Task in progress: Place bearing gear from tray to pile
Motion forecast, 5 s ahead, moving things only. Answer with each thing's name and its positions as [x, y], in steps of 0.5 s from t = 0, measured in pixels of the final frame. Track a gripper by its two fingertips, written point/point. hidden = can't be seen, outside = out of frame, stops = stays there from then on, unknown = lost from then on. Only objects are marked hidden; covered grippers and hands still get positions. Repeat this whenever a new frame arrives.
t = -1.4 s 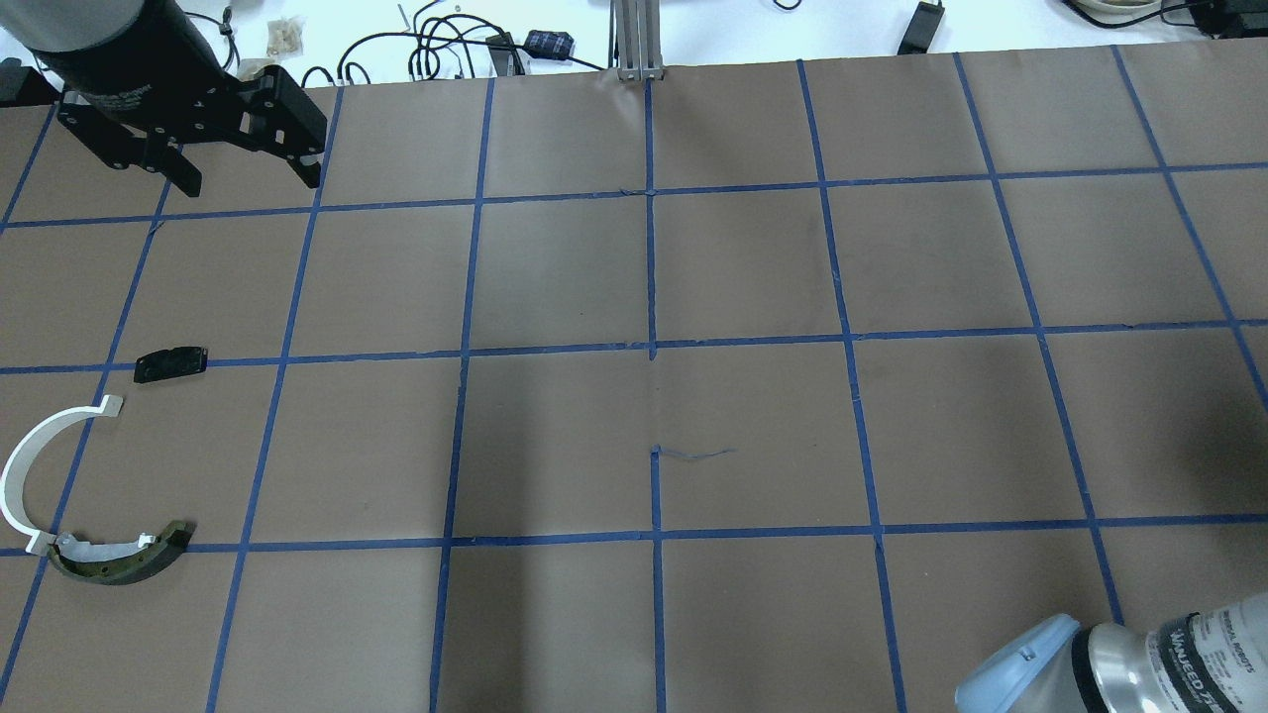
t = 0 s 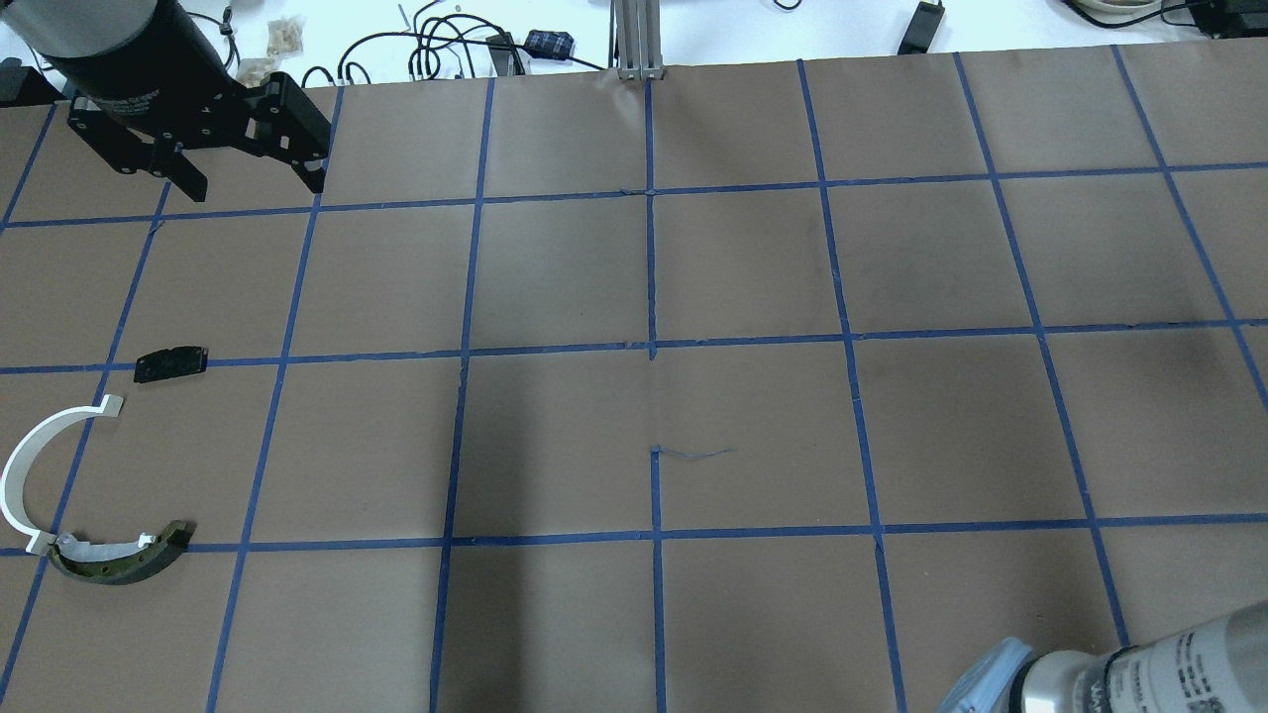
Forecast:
small black bearing gear: hidden hidden hidden [729, 257] [666, 286] [657, 312] [646, 361] [640, 386] stops
robot's left gripper: [208, 190]/[315, 182] [216, 159]/[322, 152] [231, 217]/[336, 210] [236, 249]/[340, 240] [248, 258]/[348, 247] [269, 266]/[364, 255] [305, 271]/[394, 261] [441, 278]/[521, 270] [559, 318]/[632, 317] [592, 342]/[661, 345] [600, 359]/[668, 364]
robot's right gripper: outside outside [936, 206]/[961, 203] [718, 262]/[740, 265] [669, 298]/[688, 302] [654, 285]/[704, 294] [786, 235]/[858, 235] [1100, 221]/[1176, 211] outside outside outside

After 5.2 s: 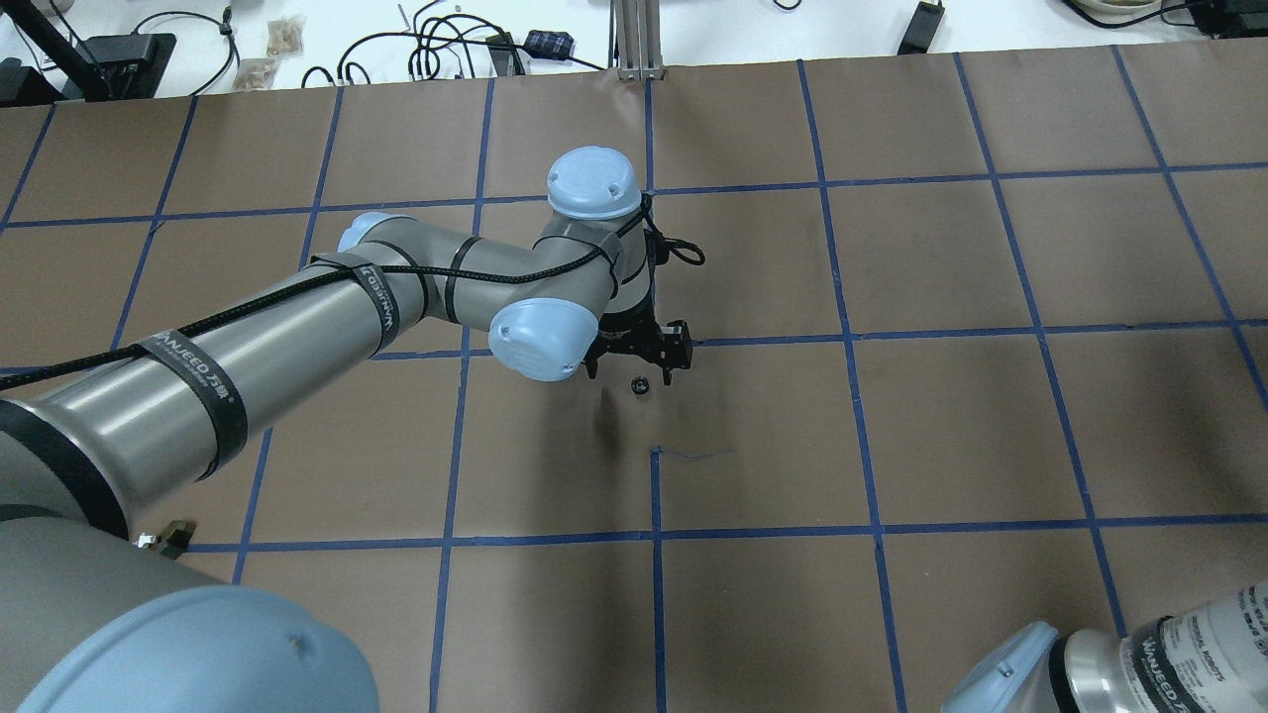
small black bearing gear: [640, 386] [640, 386] [640, 386] [640, 386] [630, 373] [496, 336] [303, 290] [222, 318] [129, 389] [100, 421] [112, 424]
small black bearing gear: hidden hidden hidden hidden hidden hidden [802, 268] [715, 290] [613, 337] [555, 354] [530, 351]
robot's left gripper: [598, 372]/[666, 377] [597, 377]/[665, 383] [603, 383]/[663, 387] [610, 389]/[656, 392] [623, 387]/[645, 389] [527, 328]/[550, 328] [297, 306]/[319, 305] [112, 384]/[133, 382] [82, 428]/[101, 424] [110, 437]/[128, 432] [122, 439]/[140, 435]
robot's right gripper: outside outside outside outside outside [1118, 254]/[1144, 254] [805, 271]/[828, 276] [656, 319]/[675, 324] [643, 321]/[680, 332] [671, 272]/[750, 290] [814, 191]/[915, 201]

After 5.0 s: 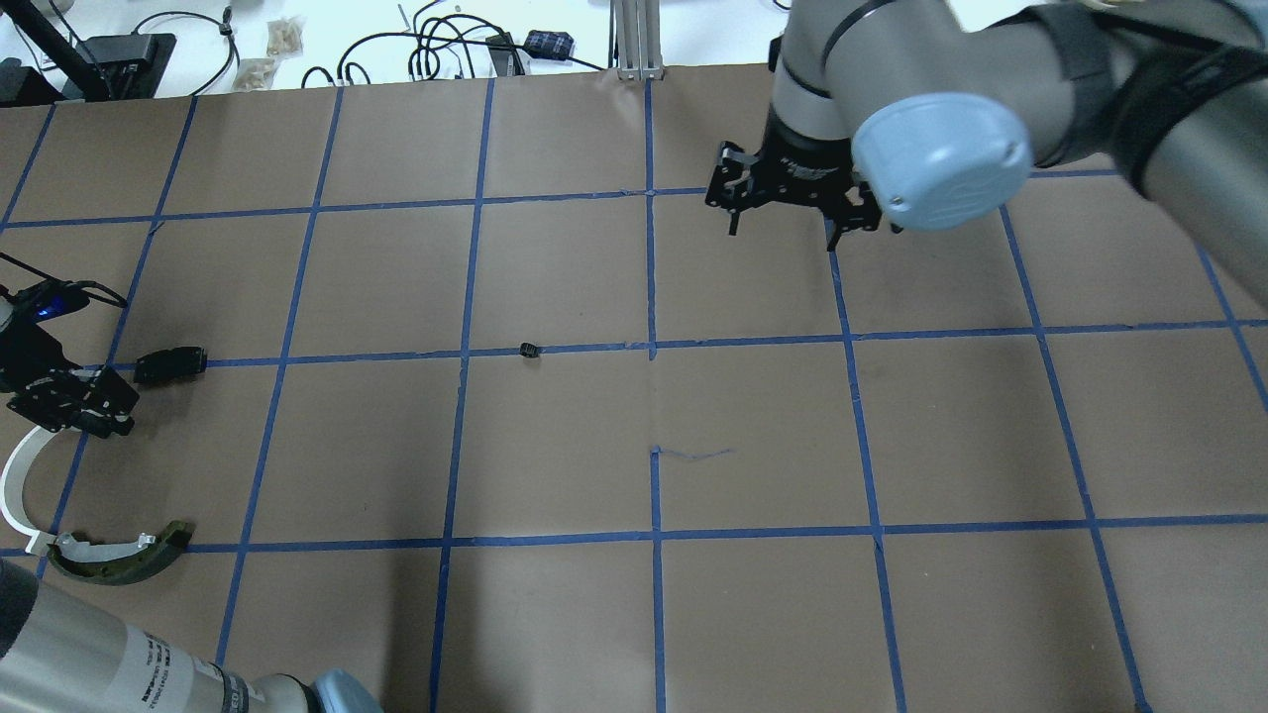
small black bearing gear: [113, 424] [135, 436] [143, 440] [143, 440] [143, 440] hidden hidden hidden hidden hidden hidden
small black bearing gear: [529, 351] [510, 348] stops
robot's left gripper: [122, 439]/[140, 435] [105, 433]/[145, 423] [139, 332]/[204, 327] [290, 278]/[360, 277] [377, 299]/[444, 271] [423, 331]/[480, 291] [465, 346]/[516, 304] [481, 362]/[532, 320] [479, 353]/[527, 314] [481, 354]/[523, 320] [483, 360]/[523, 328]
robot's right gripper: [817, 190]/[919, 199] [846, 189]/[956, 186] [843, 200]/[951, 196] stops

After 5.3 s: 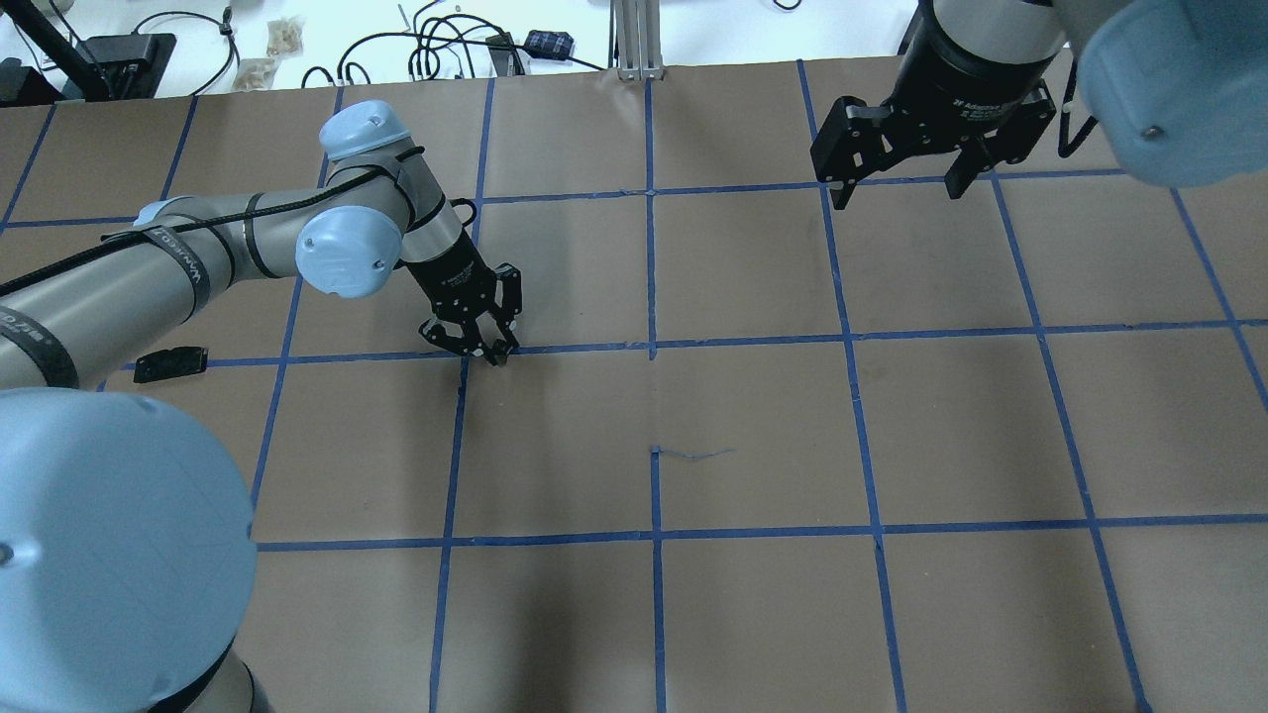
small black bearing gear: [501, 351] [408, 353] [316, 355] [222, 357] [162, 389] [132, 406] [143, 410] [173, 416] [190, 418] stops
robot's left gripper: [493, 362]/[515, 345] [489, 349]/[497, 343] [376, 325]/[386, 320] [222, 368]/[234, 364] [127, 412]/[139, 408] [133, 417]/[145, 413] [147, 423]/[158, 419] [127, 432]/[178, 413] [83, 356]/[163, 332] [122, 236]/[206, 208] [206, 182]/[301, 164]

